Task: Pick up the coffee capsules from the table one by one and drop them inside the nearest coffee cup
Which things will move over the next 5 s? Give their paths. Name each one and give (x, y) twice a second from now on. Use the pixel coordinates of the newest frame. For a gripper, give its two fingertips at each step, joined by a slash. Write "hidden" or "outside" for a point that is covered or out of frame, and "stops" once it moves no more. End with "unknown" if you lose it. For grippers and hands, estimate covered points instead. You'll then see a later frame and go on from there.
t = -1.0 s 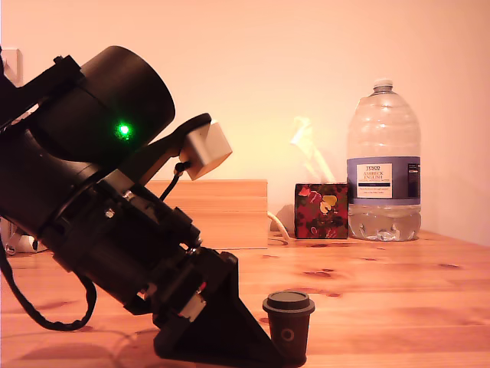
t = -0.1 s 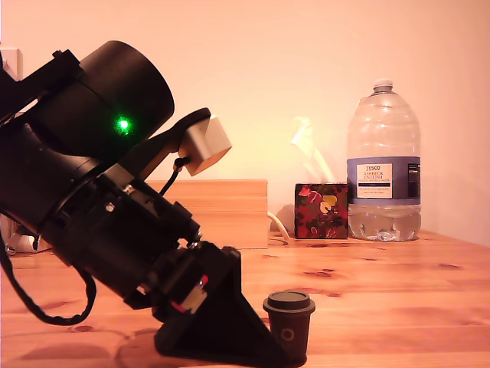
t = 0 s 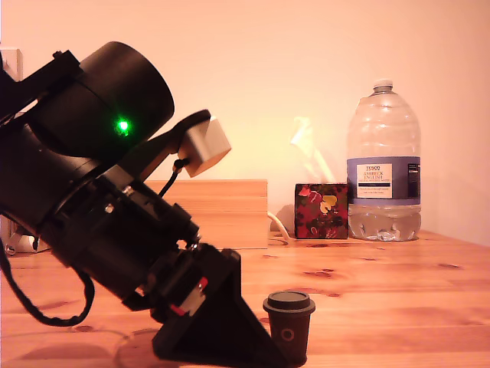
black cup-shaped coffee capsule: (289, 328) (289, 328) (289, 328) (289, 327) (289, 326) (285, 275) (243, 179) (171, 157) (152, 152) (132, 146) (132, 160)
black robot gripper: (289, 364)/(283, 358) (286, 357)/(277, 347) (310, 338)/(283, 322) (313, 344)/(286, 328) (315, 350)/(290, 335) (309, 299)/(287, 287) (262, 197)/(248, 190) (187, 177)/(180, 171) (163, 169)/(162, 164) (138, 160)/(144, 158) (133, 175)/(143, 172)

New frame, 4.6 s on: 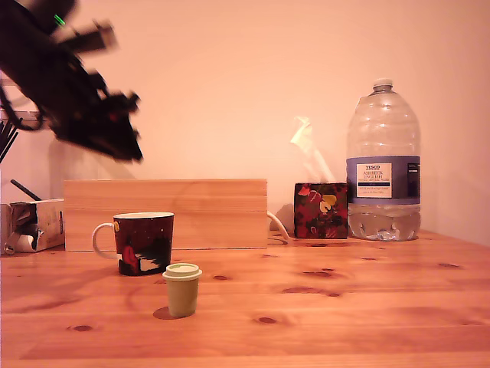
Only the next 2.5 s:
black cup-shaped coffee capsule: (129, 145) (133, 164) (137, 184) (140, 195) hidden hidden
black robot gripper: (133, 159)/(141, 156) (134, 179)/(144, 176) (134, 199)/(147, 197) (134, 209)/(152, 207) (134, 203)/(159, 202) (151, 144)/(160, 142)

